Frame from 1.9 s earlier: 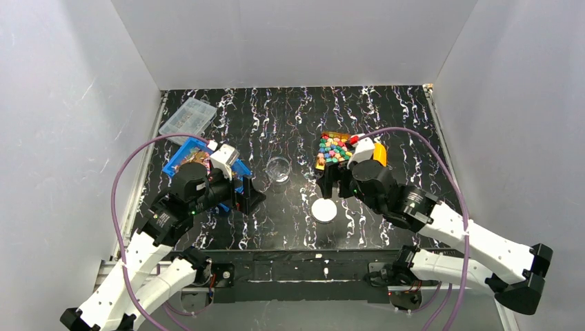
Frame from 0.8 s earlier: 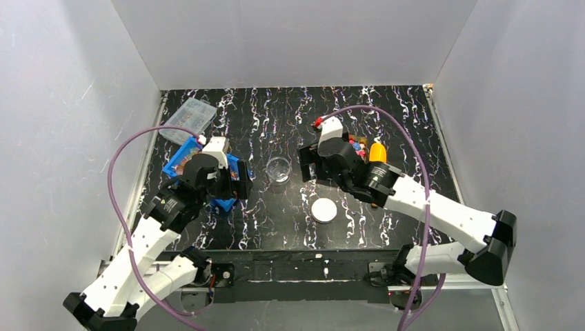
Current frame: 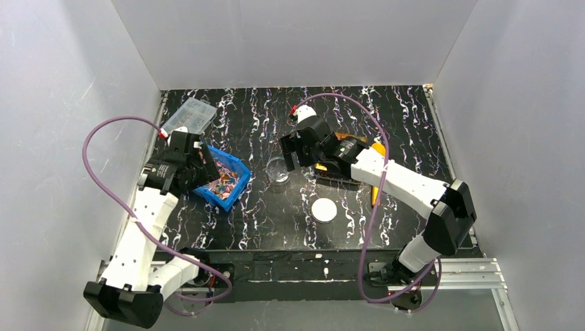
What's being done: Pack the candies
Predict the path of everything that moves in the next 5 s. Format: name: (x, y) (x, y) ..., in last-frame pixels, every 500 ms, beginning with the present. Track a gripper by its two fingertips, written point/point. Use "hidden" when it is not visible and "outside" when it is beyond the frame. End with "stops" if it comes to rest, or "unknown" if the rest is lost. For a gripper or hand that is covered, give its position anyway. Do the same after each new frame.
blue bin of wrapped candies: (207, 173) (207, 173) (208, 173) (211, 173) (214, 169) (223, 157) (240, 139) (267, 132) (277, 142) (280, 153) (278, 163)
clear round jar: (279, 169) (279, 169) (279, 169) (279, 169) (279, 169) (279, 169) (279, 170) (279, 172) (284, 186) (286, 198) (286, 209)
robot's left gripper: (193, 182)/(213, 175) (187, 190)/(203, 182) (187, 191)/(199, 184) (192, 187)/(196, 185) (195, 180)/(197, 178) (203, 165)/(205, 164) (223, 138)/(225, 138) (250, 133)/(252, 133) (259, 147)/(261, 147) (260, 155)/(262, 155) (254, 165)/(256, 164)
robot's right gripper: (286, 159)/(311, 150) (285, 161)/(308, 152) (282, 164)/(304, 154) (284, 166)/(307, 157) (291, 172)/(313, 164) (298, 173)/(321, 164) (304, 177)/(326, 169) (308, 181)/(331, 173) (309, 181)/(332, 173) (313, 180)/(337, 174) (315, 174)/(340, 169)

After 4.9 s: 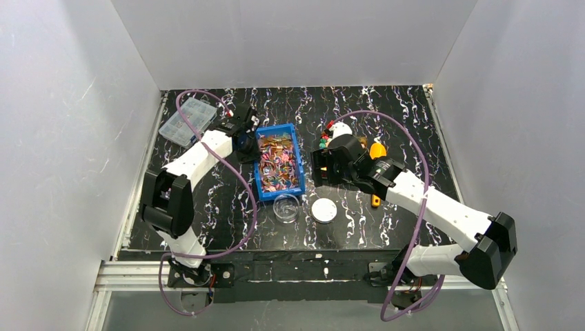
robot's left gripper: (257, 162)/(258, 162) (252, 166)/(254, 166) (235, 164)/(254, 162) (227, 168)/(250, 169) (225, 178)/(249, 179) (224, 179)/(248, 180) stops
robot's right gripper: (313, 175)/(339, 169) (323, 168)/(349, 165) (348, 162)/(372, 163) (355, 165)/(371, 168) (359, 167)/(366, 169) (364, 169)/(364, 169) (358, 163)/(358, 163) (351, 159)/(368, 159) (361, 170)/(386, 171) (366, 184)/(389, 185) (369, 183)/(386, 185)

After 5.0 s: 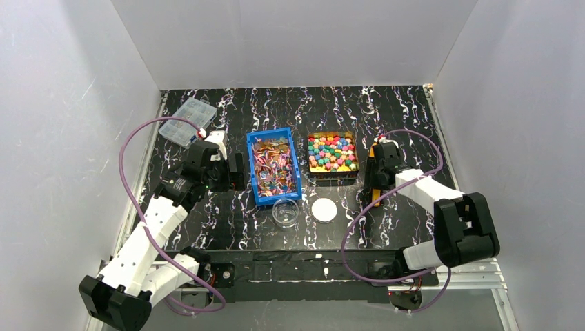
yellow-orange scoop: (377, 171) (375, 170) (375, 167) (369, 158) (346, 165) (324, 181) (314, 190) (297, 206) (286, 216) (281, 220) (282, 219)
robot's left gripper: (221, 178)/(247, 180) (221, 179)/(247, 180) (223, 179)/(249, 181) (230, 181)/(255, 184) (237, 182)/(260, 186) (235, 191)/(257, 193) (229, 200)/(252, 199) (240, 204)/(260, 203) (244, 207)/(263, 206) (254, 208)/(262, 208) (258, 213)/(261, 213)
robot's right gripper: (369, 183)/(384, 185) (371, 183)/(378, 183) (372, 182)/(380, 183) (367, 166)/(374, 167) (342, 181)/(349, 178) (328, 196)/(334, 191) (322, 203)/(327, 196) (312, 217)/(315, 209) (301, 224)/(304, 215) stops

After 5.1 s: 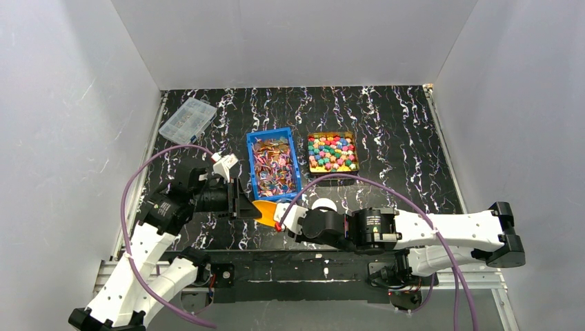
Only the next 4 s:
yellow-orange scoop: (282, 219) (282, 219) (282, 220) (287, 222) (291, 223) (291, 223) (296, 217) (296, 203) (294, 199)
robot's left gripper: (258, 213)/(261, 213) (258, 213)/(262, 214) (261, 214)/(261, 214) (265, 215)/(265, 215) (266, 217)/(266, 217) (264, 219)/(267, 218) (255, 205)/(267, 206) (242, 185)/(263, 185) (247, 170)/(265, 168)
robot's right gripper: (299, 226)/(302, 217) (299, 228)/(301, 219) (299, 229)/(301, 220) (296, 235)/(299, 219) (296, 231)/(298, 221) (296, 230)/(298, 220) (305, 223)/(308, 214) (308, 210)/(314, 202) (304, 209)/(309, 202)

